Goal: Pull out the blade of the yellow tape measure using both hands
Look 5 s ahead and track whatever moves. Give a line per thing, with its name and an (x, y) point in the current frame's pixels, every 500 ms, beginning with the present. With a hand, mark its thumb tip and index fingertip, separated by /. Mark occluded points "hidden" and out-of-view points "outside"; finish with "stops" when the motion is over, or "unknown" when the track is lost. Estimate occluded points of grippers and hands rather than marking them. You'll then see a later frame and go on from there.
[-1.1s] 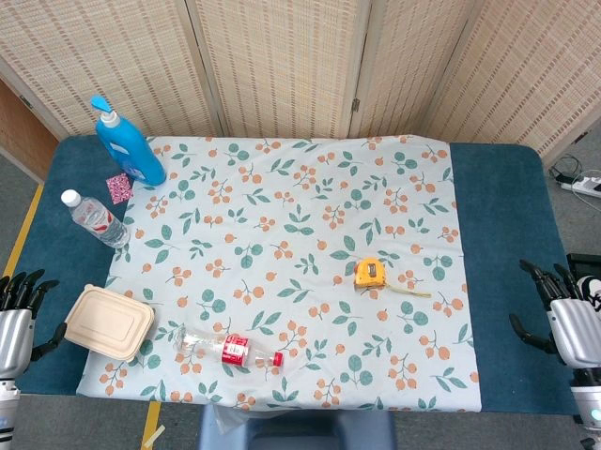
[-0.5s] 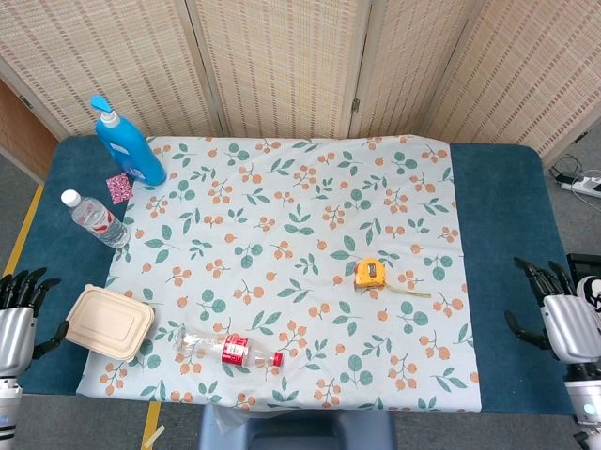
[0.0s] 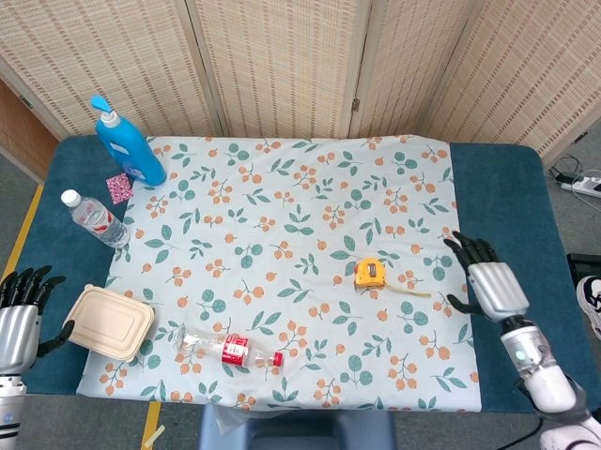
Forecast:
yellow tape measure: (370, 274) (370, 274) (370, 274) (368, 273) (343, 266) (302, 261) (276, 264) (264, 269) stops
left robot hand: (72, 322)/(65, 278) (72, 322)/(65, 278) (72, 324)/(64, 280) (78, 319)/(68, 274) (143, 287)/(137, 238) (217, 282)/(220, 230) (256, 284)/(262, 231) (257, 283)/(264, 230) (255, 283)/(261, 231) (248, 273)/(257, 240) (242, 268)/(248, 257)
right robot hand: (449, 296)/(445, 240) (388, 287)/(372, 239) (377, 287)/(359, 246) (370, 287)/(359, 255) (342, 282)/(334, 249) (300, 278)/(295, 243) (273, 280)/(270, 246) (262, 286)/(258, 251) stops

